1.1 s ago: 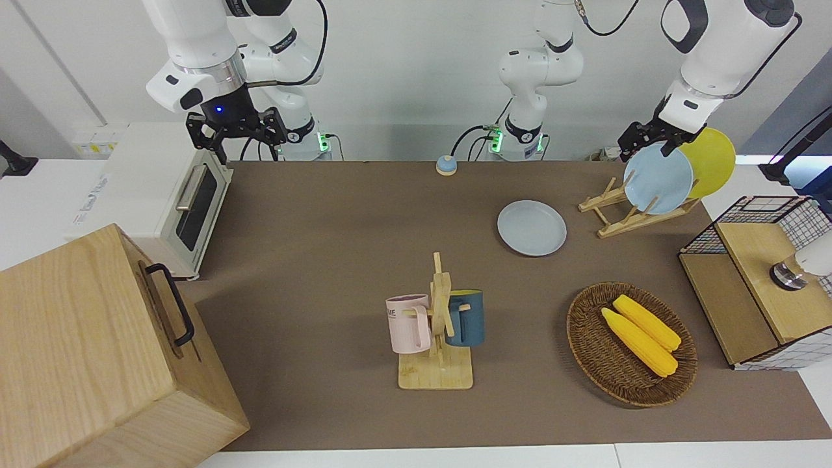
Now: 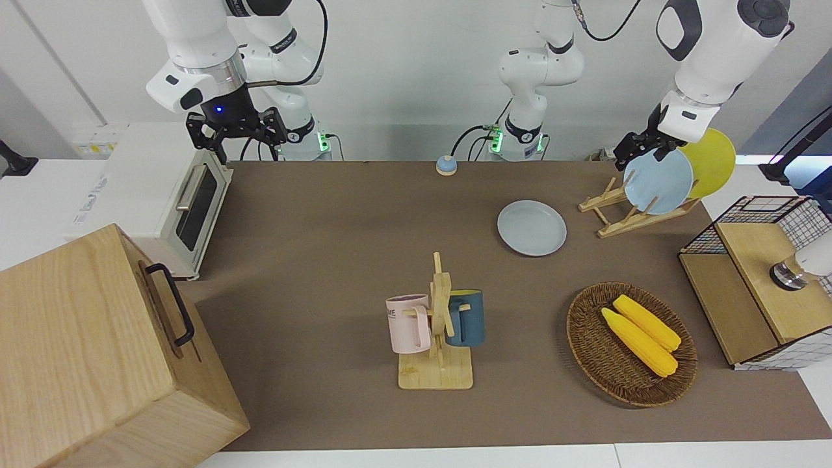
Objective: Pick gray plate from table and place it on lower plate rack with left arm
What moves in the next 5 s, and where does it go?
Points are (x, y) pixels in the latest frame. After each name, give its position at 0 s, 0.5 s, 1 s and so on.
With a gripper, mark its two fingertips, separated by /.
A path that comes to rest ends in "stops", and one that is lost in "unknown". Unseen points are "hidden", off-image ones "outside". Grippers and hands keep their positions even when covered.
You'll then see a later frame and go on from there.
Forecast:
gray plate: (532, 227) (532, 227) (532, 227) (532, 227) (532, 227) (532, 230) (546, 227) (565, 223) (583, 217) (601, 206) (619, 195)
robot's left gripper: (621, 167)/(656, 157) (593, 193)/(626, 186) (570, 215)/(600, 208) (556, 219)/(583, 211) (549, 225)/(568, 219) (557, 223)/(559, 222) (558, 223)/(559, 223) (586, 215)/(586, 215) (621, 189)/(621, 189) (651, 165)/(652, 165) (653, 163)/(654, 162)

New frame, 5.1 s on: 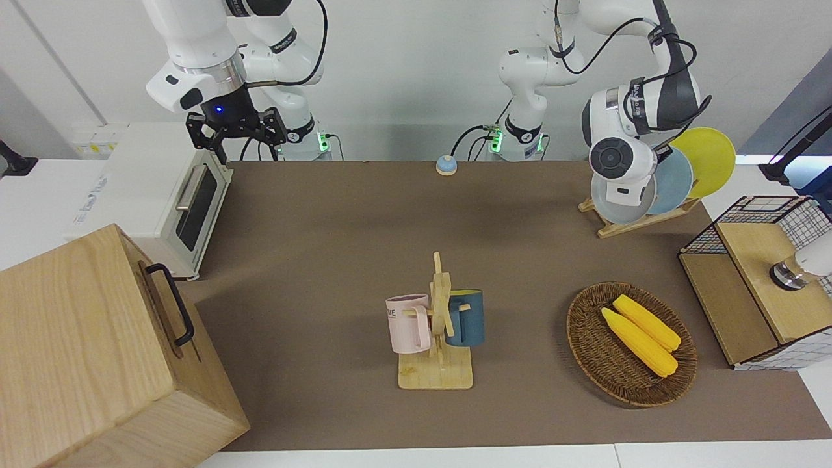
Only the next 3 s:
robot's left gripper: (649, 166)/(649, 166) (647, 168)/(647, 168) (635, 176)/(649, 167) (607, 190)/(638, 169) (589, 219)/(615, 195) (598, 203)/(634, 187) (614, 174)/(653, 170)

